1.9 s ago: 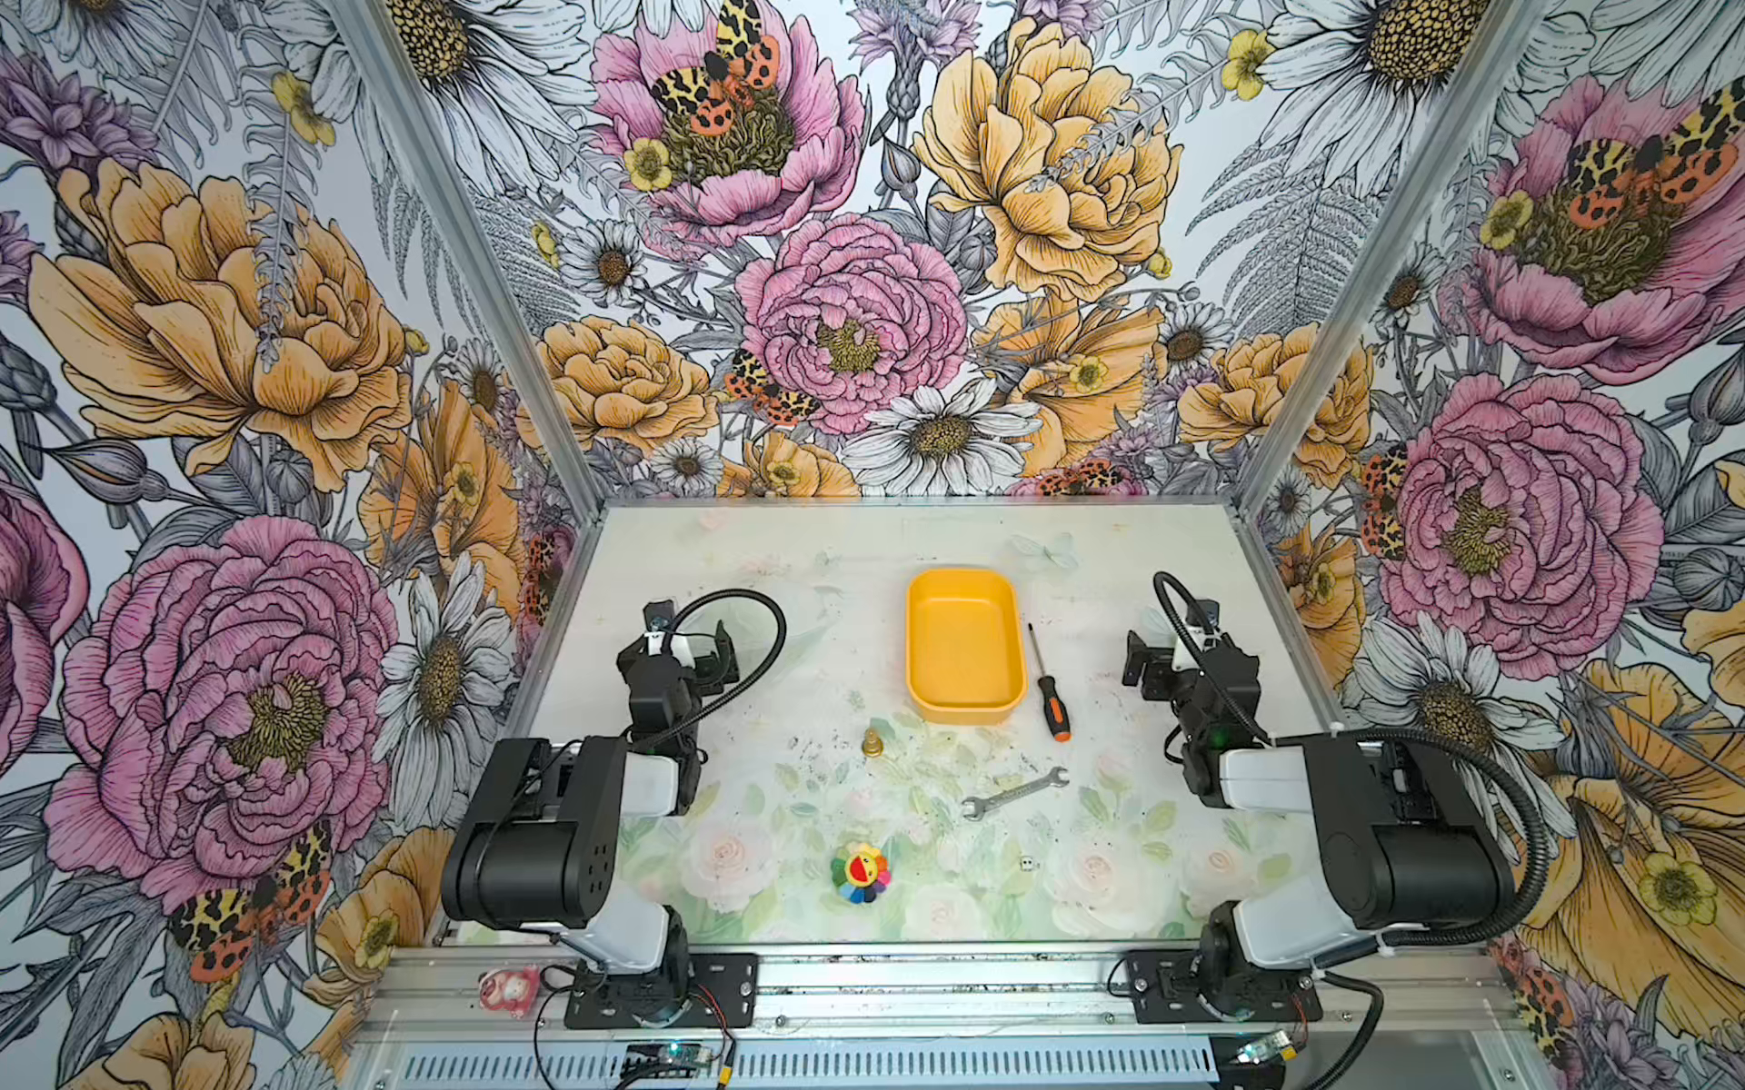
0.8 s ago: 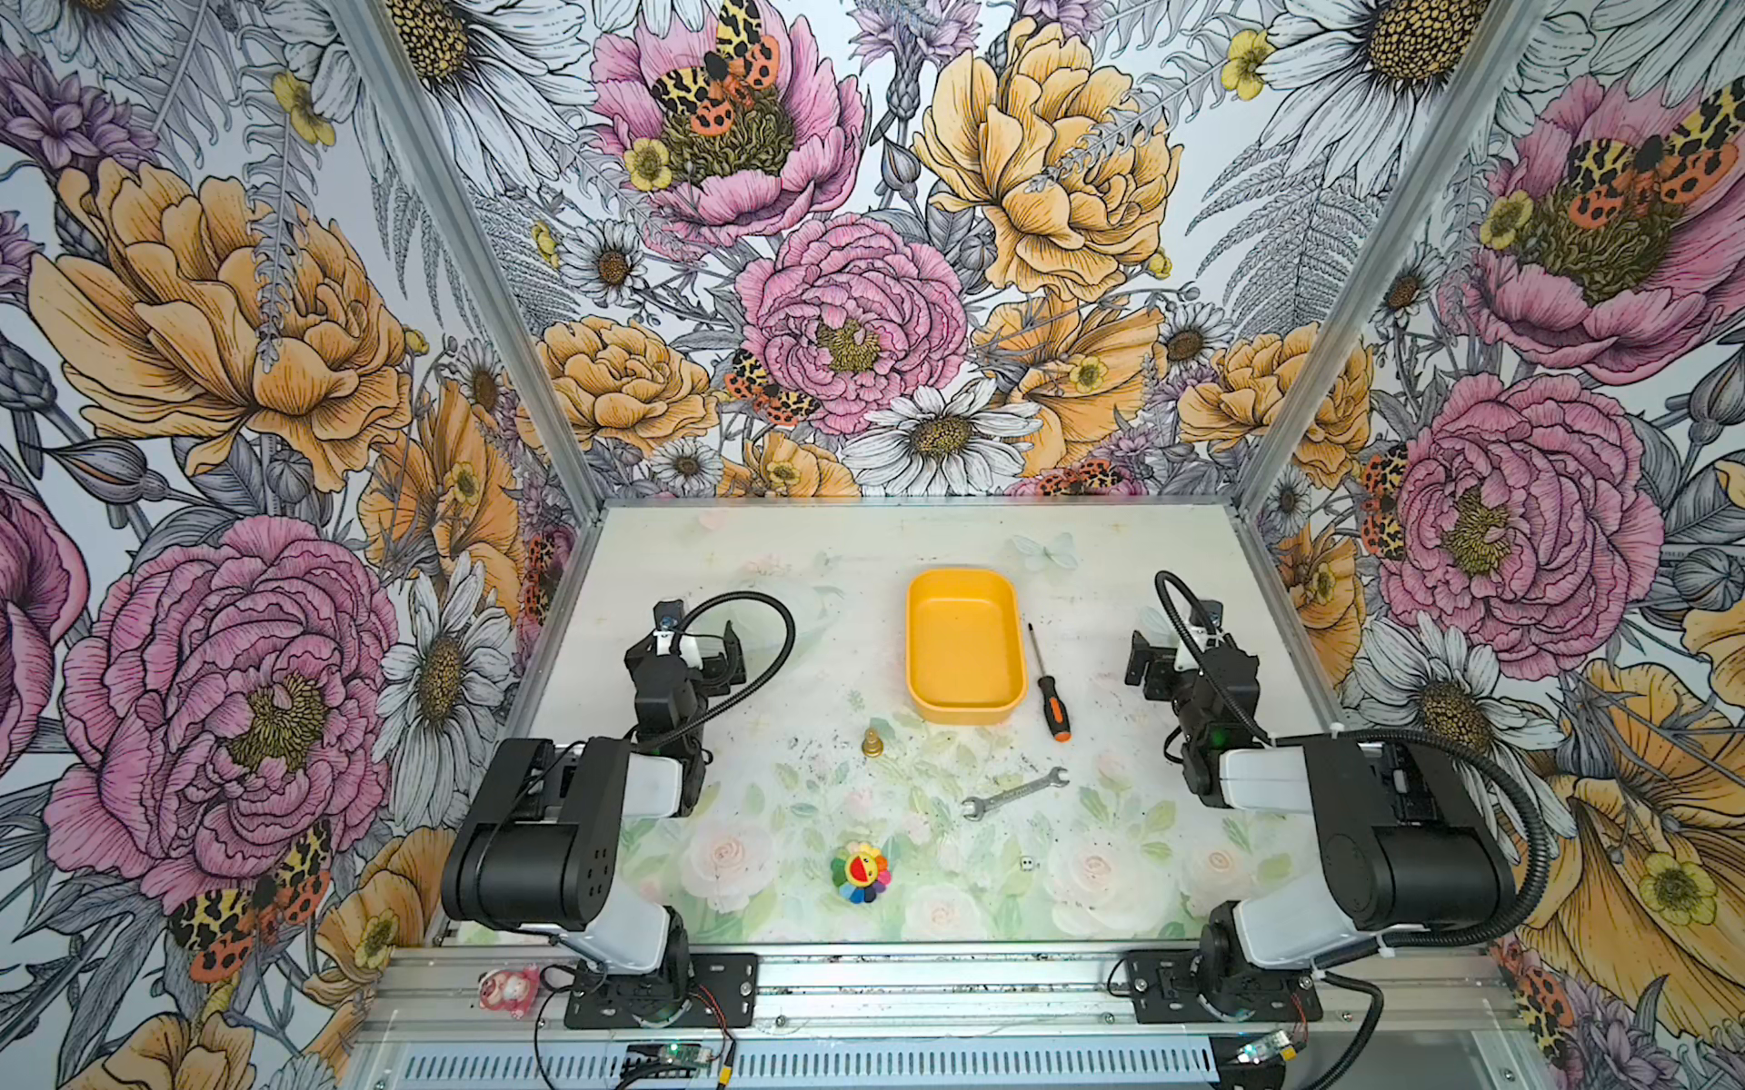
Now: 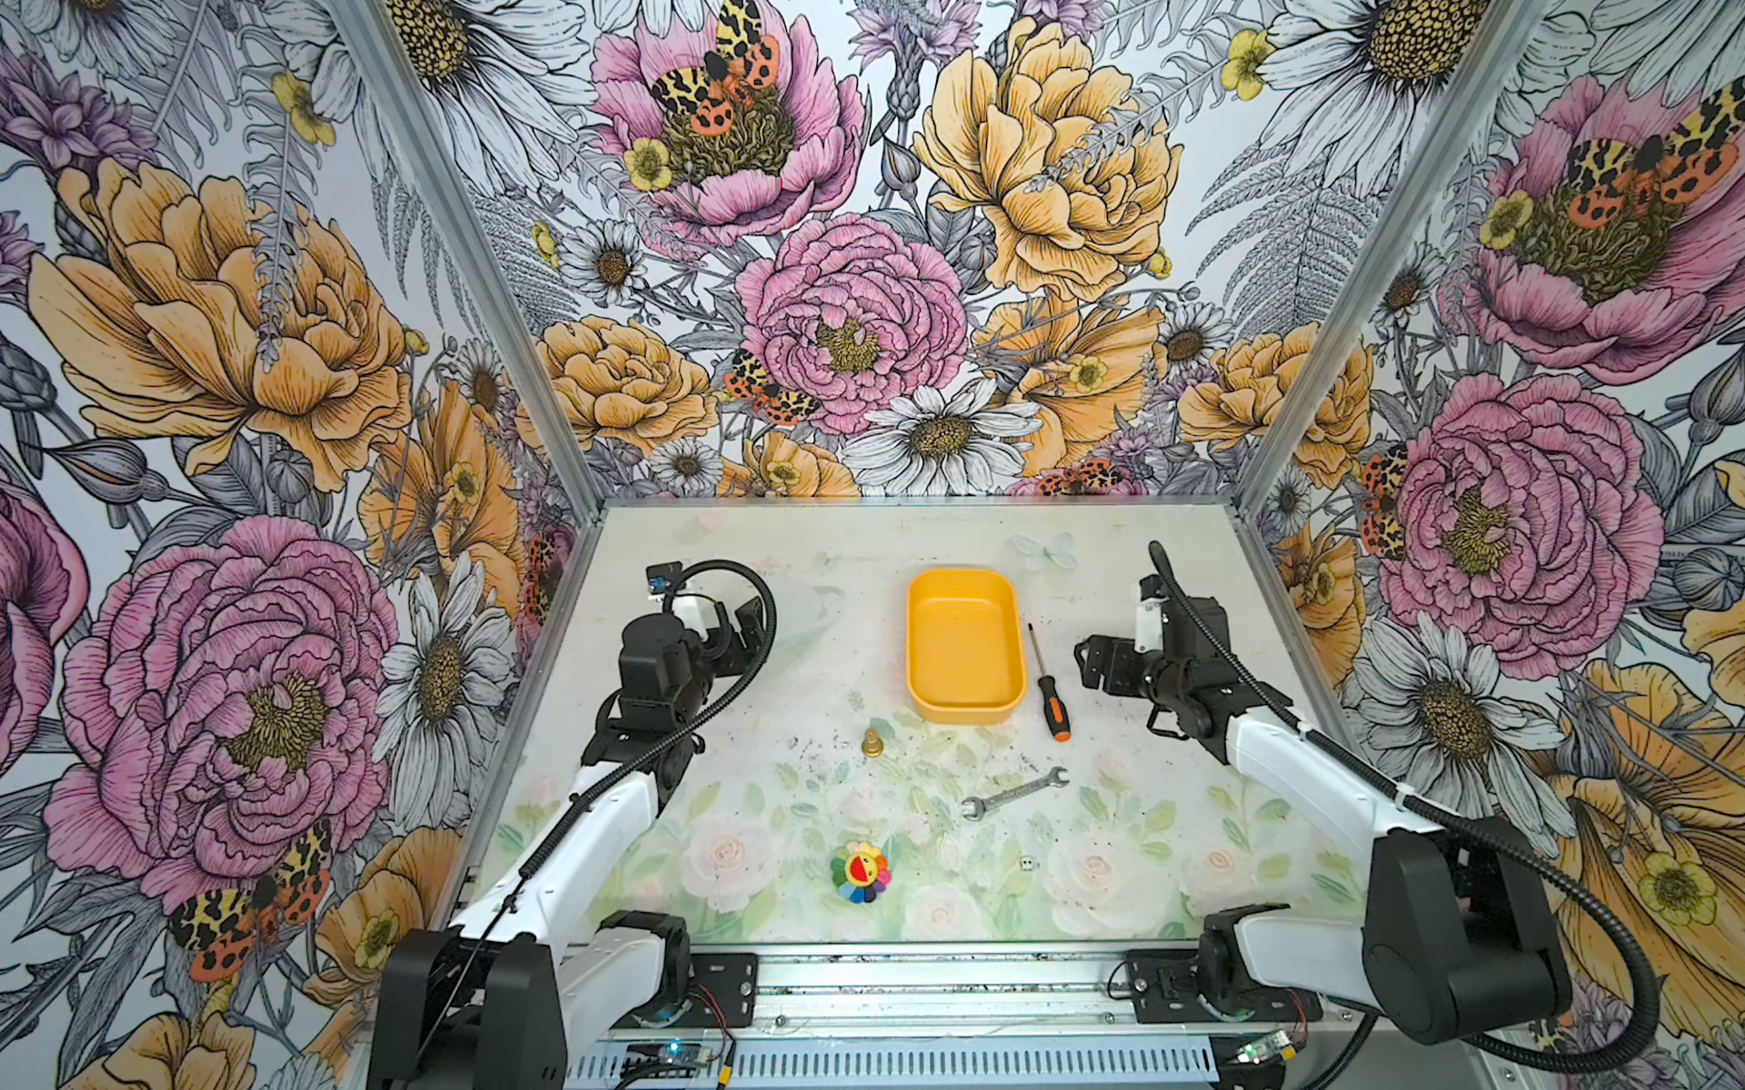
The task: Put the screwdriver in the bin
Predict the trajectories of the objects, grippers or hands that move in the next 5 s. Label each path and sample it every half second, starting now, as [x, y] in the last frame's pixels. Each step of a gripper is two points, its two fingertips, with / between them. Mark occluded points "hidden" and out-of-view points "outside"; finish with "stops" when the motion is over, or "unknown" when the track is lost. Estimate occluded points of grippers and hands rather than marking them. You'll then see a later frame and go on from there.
black and orange screwdriver: [1047, 684] [1047, 684] [1047, 684] [1047, 684] [1051, 684] [1069, 668] [1049, 593] [993, 582] [973, 629] [973, 651] [973, 657]
left gripper: [709, 602]/[758, 597] [739, 613]/[777, 613] [763, 608]/[802, 616] [804, 602]/[840, 619] [810, 604]/[846, 621] stops
right gripper: [1077, 649]/[1115, 638] [1042, 695]/[1074, 684] [1039, 703]/[1074, 695] [1039, 708]/[1074, 703] [1045, 708]/[1070, 703] [1062, 691]/[1084, 685] [1037, 613]/[1059, 608] [981, 606]/[1003, 601] [960, 654]/[984, 648] [960, 673]/[984, 668] [960, 681]/[984, 676]

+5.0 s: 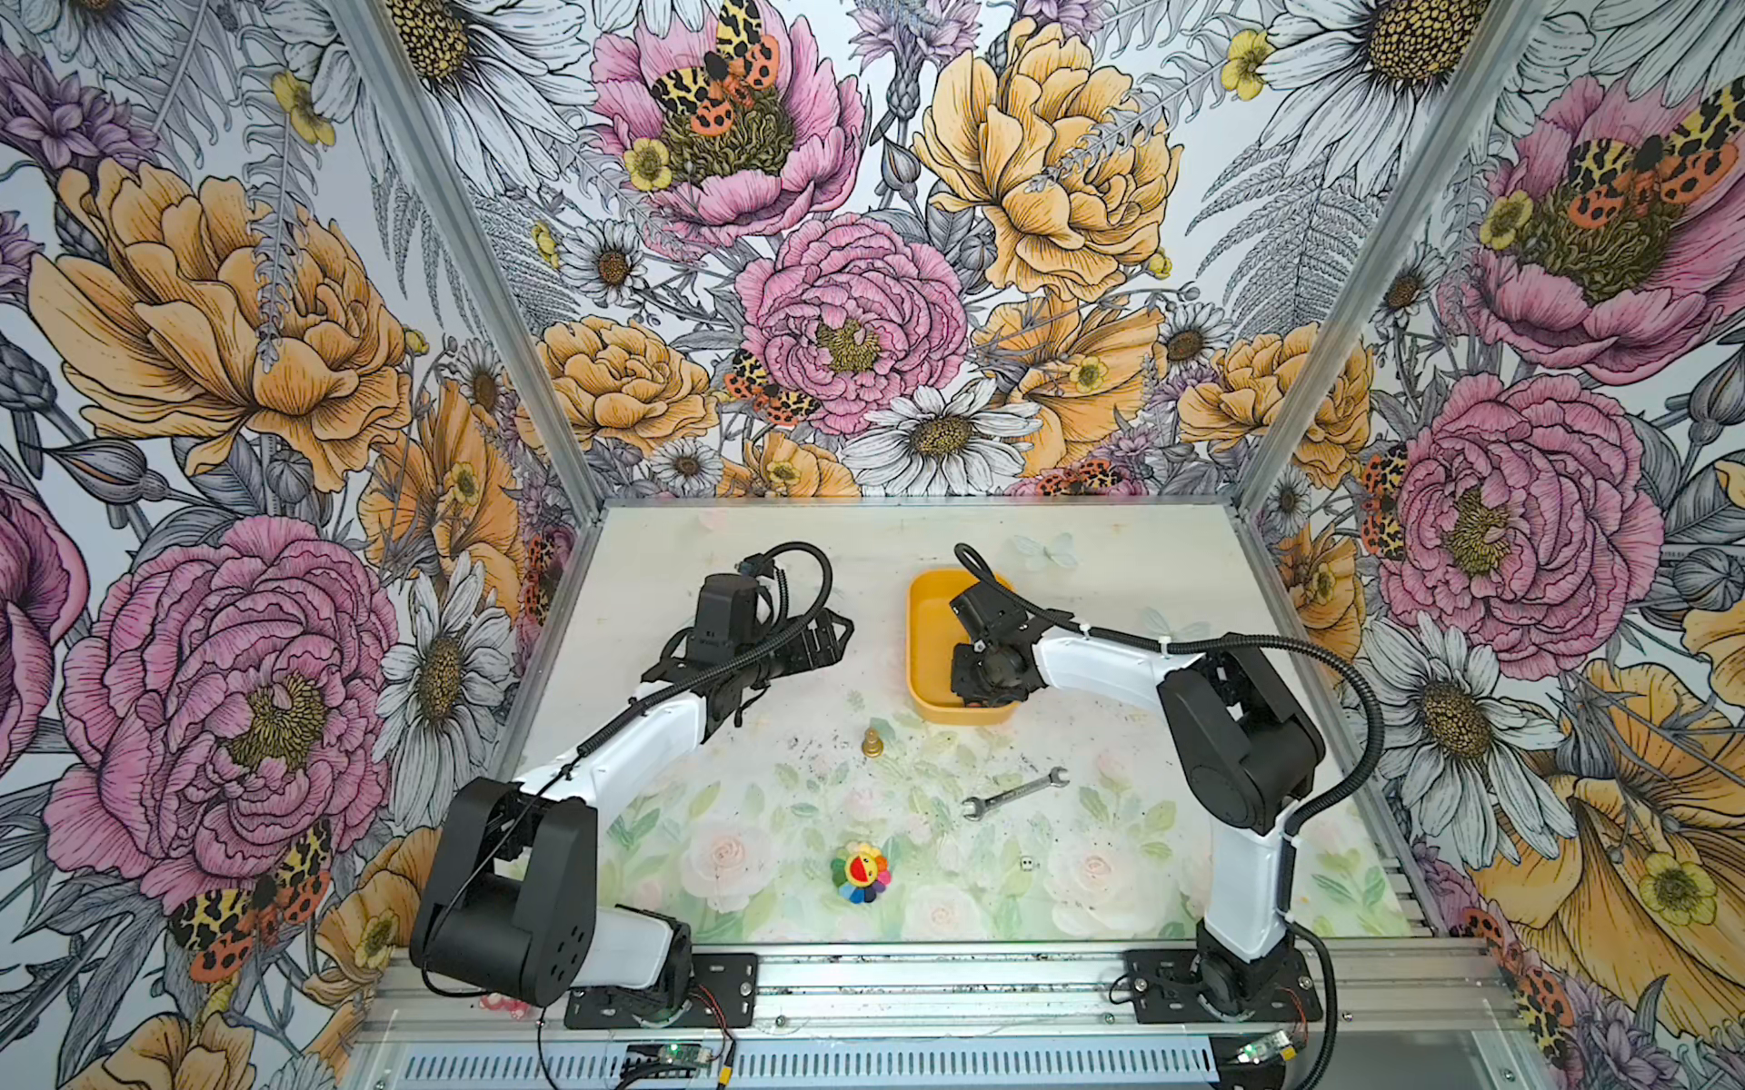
left gripper: [821, 608]/[853, 624] [821, 608]/[853, 624] [821, 608]/[853, 624] [793, 593]/[831, 602] [742, 580]/[788, 578] [684, 591]/[732, 588] [666, 604]/[719, 599] [665, 610]/[720, 604] [665, 619]/[722, 616] stops
right gripper: [960, 681]/[984, 676] [949, 681]/[995, 676] [952, 679]/[998, 673] [1015, 634]/[1057, 627] [1080, 627]/[1121, 619] [1106, 640]/[1149, 636] [1124, 637]/[1176, 634] stops

